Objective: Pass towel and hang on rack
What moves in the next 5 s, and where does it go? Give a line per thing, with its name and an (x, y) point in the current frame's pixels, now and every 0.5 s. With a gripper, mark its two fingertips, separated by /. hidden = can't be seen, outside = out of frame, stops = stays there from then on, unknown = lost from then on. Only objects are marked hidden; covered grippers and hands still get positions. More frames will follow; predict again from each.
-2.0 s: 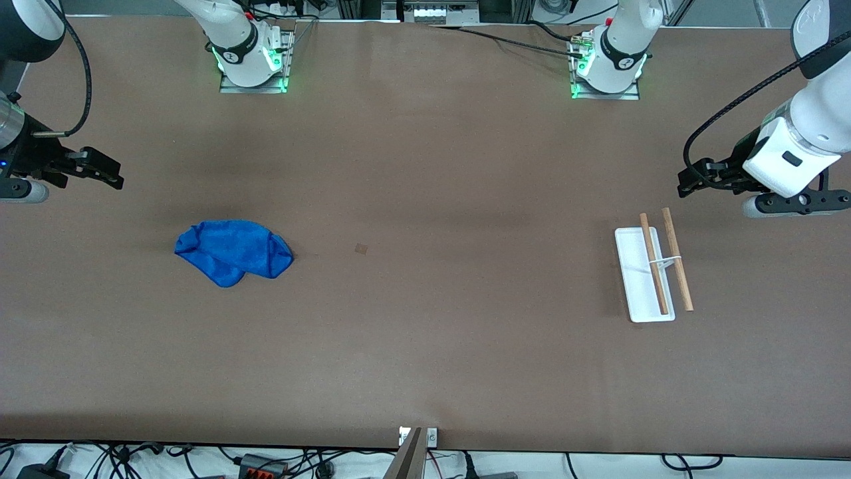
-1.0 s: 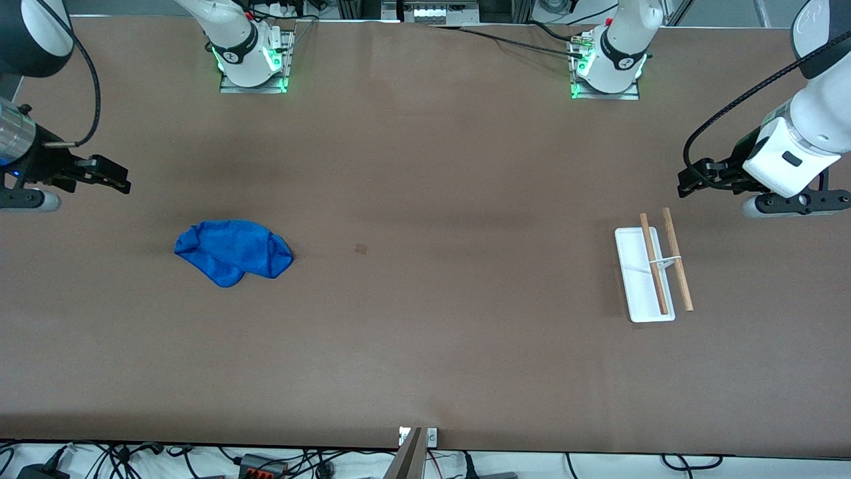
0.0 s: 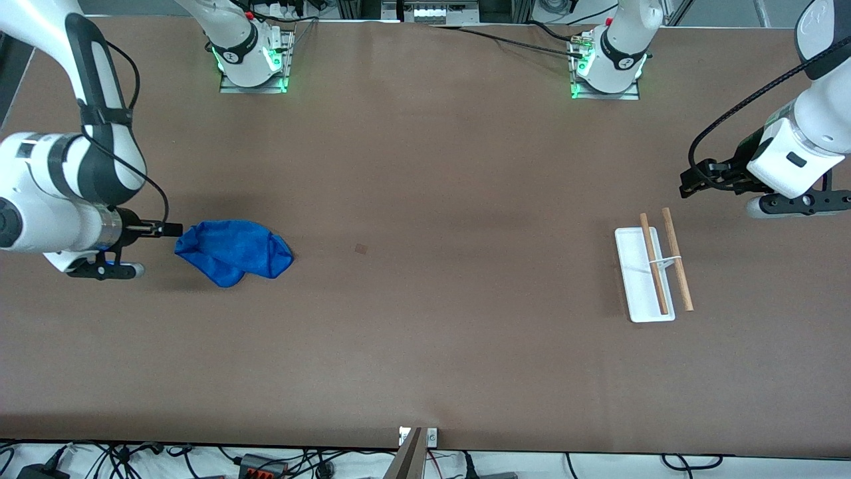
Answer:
blue towel: (234, 250) (234, 250) (234, 250) (234, 250) (234, 250) (234, 250) (234, 250) (234, 249) (262, 255) (406, 246) (484, 206)
robot's right gripper: (139, 228)/(178, 230) (162, 236)/(198, 237) (161, 237)/(198, 237) (165, 236)/(200, 236) (171, 239)/(198, 239) (175, 241)/(196, 241) (180, 243)/(190, 243) (175, 238)/(181, 238) (239, 239)/(240, 238) (388, 203)/(389, 203) (490, 168)/(491, 167)

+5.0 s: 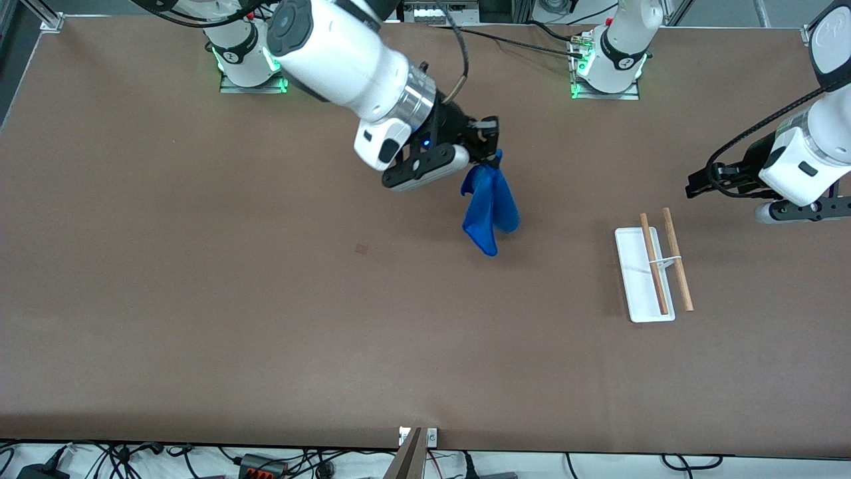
blue towel: (489, 204) (521, 190) (518, 189) (519, 188) (513, 188) (513, 190) (513, 191) (514, 197) (515, 204) (536, 248) (576, 267)
robot's left gripper: (689, 193)/(736, 190) (633, 202)/(667, 220) (586, 210)/(607, 244) (558, 200)/(567, 237) (543, 199)/(548, 237) (531, 204)/(534, 243) (517, 219)/(518, 242) (512, 230)/(512, 231) (524, 238)/(524, 239) (555, 243)/(555, 245) (613, 255)/(614, 257)
robot's right gripper: (494, 165)/(496, 165) (533, 144)/(535, 144) (539, 138)/(540, 137) (538, 140)/(539, 139) (537, 140)/(539, 140) (536, 143)/(537, 142) (536, 143)/(537, 142) (536, 143)/(537, 143) (529, 150)/(537, 146) (440, 215)/(481, 207) (279, 254)/(325, 252)

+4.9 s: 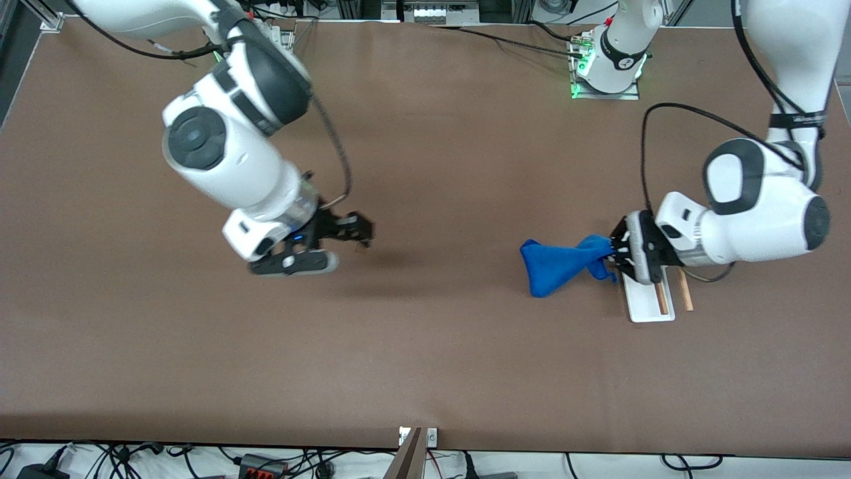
blue towel: (564, 263) (620, 278) (652, 274) stops
robot's left gripper: (599, 253)/(599, 254) (660, 264)/(661, 265) (704, 255)/(705, 256) (724, 248)/(724, 249) (714, 258)/(714, 259) (708, 266)/(708, 267) (708, 264)/(710, 270) (708, 252)/(720, 280) (750, 237)/(764, 273) (782, 220)/(802, 258) (727, 204)/(749, 241)
robot's right gripper: (317, 247)/(361, 244) (207, 263)/(253, 265) (132, 260)/(181, 264) (65, 238)/(119, 240) (56, 228)/(111, 229) (74, 205)/(126, 206) (78, 193)/(129, 194) (76, 190)/(127, 192) (81, 185)/(131, 186) stops

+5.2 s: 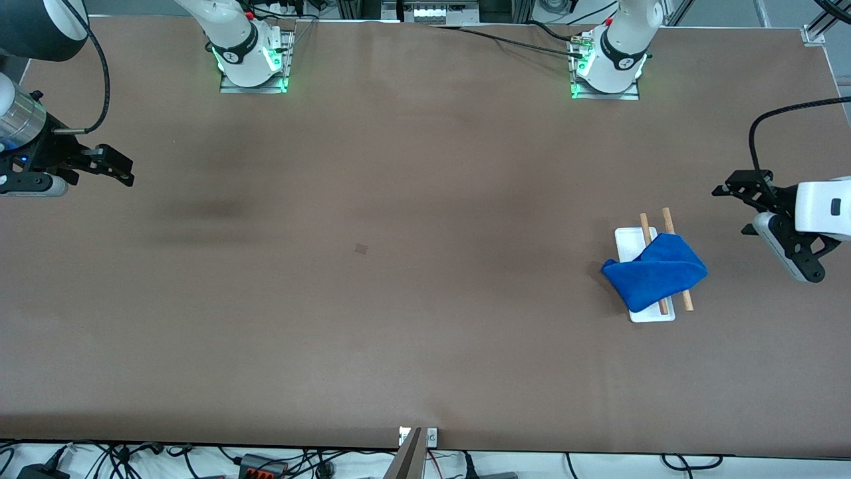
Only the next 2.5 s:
robot's left gripper: (716, 193)/(742, 228) (718, 188)/(755, 215) (704, 194)/(756, 201) (702, 185)/(752, 186) (699, 182)/(748, 179) (699, 177)/(749, 174)

